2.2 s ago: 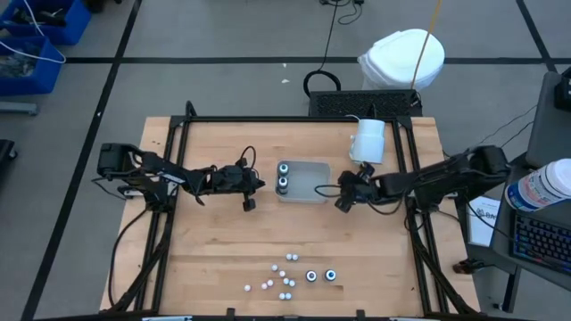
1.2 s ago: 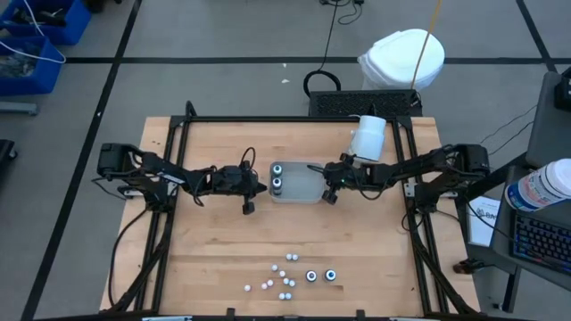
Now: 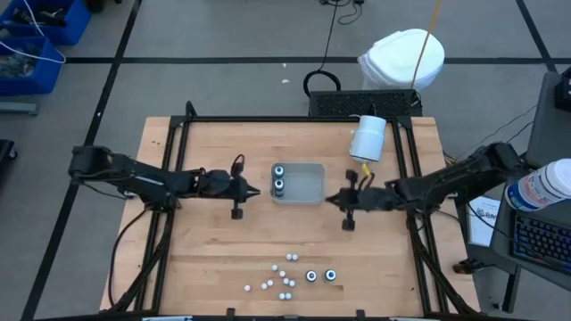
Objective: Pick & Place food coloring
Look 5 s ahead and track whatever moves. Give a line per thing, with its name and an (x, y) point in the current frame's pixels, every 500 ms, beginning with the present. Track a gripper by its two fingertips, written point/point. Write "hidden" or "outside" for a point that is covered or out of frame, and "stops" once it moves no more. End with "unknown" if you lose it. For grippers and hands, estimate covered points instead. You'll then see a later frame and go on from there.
blue food coloring bottle: (330, 276) (330, 276) (330, 276) (330, 276) (330, 276) (330, 276) (330, 275) (330, 271) (332, 257) (316, 188) (307, 181)
robot's left gripper: (261, 192)/(261, 194) (249, 209)/(248, 210) stops
robot's right gripper: (325, 200)/(325, 200) (337, 259)/(334, 249) (337, 287)/(331, 268) (337, 284)/(331, 263) (335, 282)/(329, 262) (330, 286)/(324, 266) (327, 282)/(322, 264) (327, 280)/(324, 271) (330, 263)/(327, 253) (310, 191)/(311, 181) (293, 168)/(296, 160)

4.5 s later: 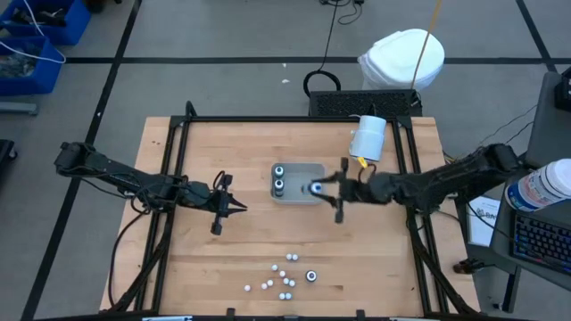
blue food coloring bottle: (316, 188) (307, 181) (299, 174) (293, 170) (293, 171) stops
robot's right gripper: (310, 191)/(311, 181) (293, 168)/(296, 160) (290, 169)/(292, 161) (288, 172)/(290, 165) (288, 173)/(290, 166) (286, 173)/(289, 166) (287, 174)/(290, 166) (287, 173)/(290, 166) (285, 175)/(287, 168) (284, 175)/(288, 165) (288, 170)/(292, 158)

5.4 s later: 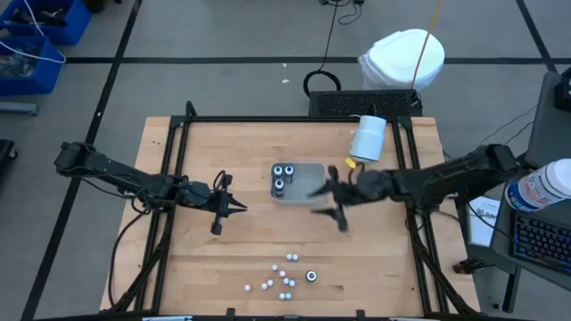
dark food coloring bottle: (310, 276) (310, 276) (310, 276) (310, 276) (310, 276) (310, 276) (310, 276) (310, 276) (311, 272) (311, 261) (303, 212)
robot's left gripper: (248, 208)/(248, 210) (248, 209)/(247, 211) (268, 210)/(268, 212) (295, 253)/(294, 257) (312, 266)/(304, 284) (319, 270)/(310, 288) (318, 269)/(310, 287) (318, 271)/(310, 289) (317, 274)/(311, 286) (317, 264)/(314, 271) (306, 203)/(308, 211)
robot's right gripper: (309, 211)/(307, 198) (320, 222)/(319, 218) (322, 214)/(322, 214) stops

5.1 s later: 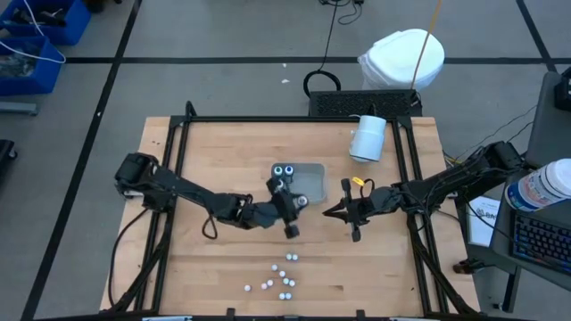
dark food coloring bottle: (302, 202) (298, 196) (295, 190) (293, 189) stops
robot's left gripper: (305, 195)/(308, 202) (296, 185)/(300, 192) (294, 182)/(298, 188) (294, 183)/(299, 189) (294, 184)/(298, 190) (292, 182)/(300, 193) (267, 163)/(277, 177) (229, 170)/(229, 171) (248, 197)/(248, 197) stops
robot's right gripper: (322, 213)/(322, 213) (322, 213)/(322, 213) (322, 213)/(322, 213) (322, 213)/(322, 213) (322, 213)/(322, 213) (322, 213)/(322, 213) (322, 213)/(322, 213) (322, 213)/(322, 213) (322, 213)/(322, 213) (305, 245)/(305, 245) (293, 267)/(293, 267)

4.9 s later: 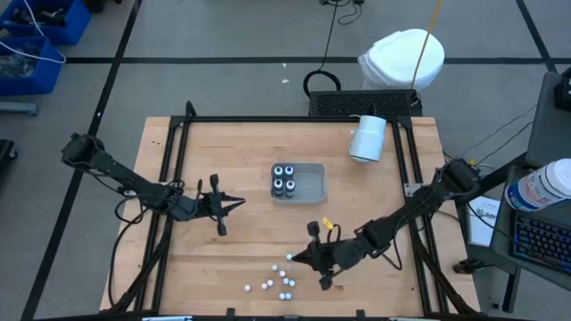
small white-capped bottle: (295, 258) (295, 258) (295, 258) (295, 258) (295, 258) (294, 258) (294, 257) (294, 249) (298, 201) (303, 183) (288, 203)
robot's right gripper: (293, 261)/(293, 261) (295, 273)/(294, 270) (296, 265)/(293, 254) (294, 261)/(292, 251) (293, 262)/(292, 253) (294, 262)/(292, 252) (294, 261)/(293, 255) (292, 259)/(292, 256) (298, 200)/(299, 197) (303, 181)/(305, 178) (303, 184)/(304, 182)

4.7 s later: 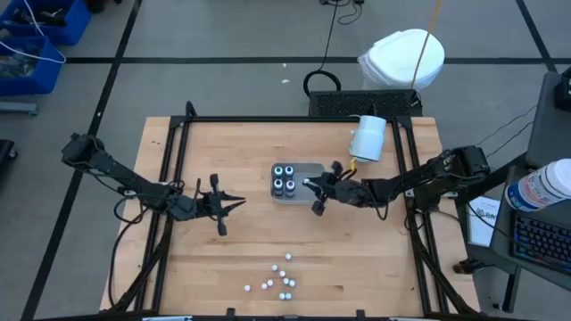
small white-capped bottle: (306, 182) (276, 217) (236, 241) (238, 241) (238, 242) (239, 243) (237, 243) hidden hidden hidden hidden
robot's left gripper: (247, 199)/(247, 201) (248, 193)/(248, 195) (247, 193)/(248, 195) (247, 205)/(247, 207) (243, 209)/(243, 211) (233, 220)/(233, 222) (232, 238)/(232, 240) (240, 249)/(241, 251) (235, 238)/(237, 245) (236, 234)/(240, 246) (238, 230)/(241, 241)
robot's right gripper: (305, 182)/(306, 180) (301, 185)/(302, 184) (301, 180)/(301, 180) (302, 205)/(302, 205) stops

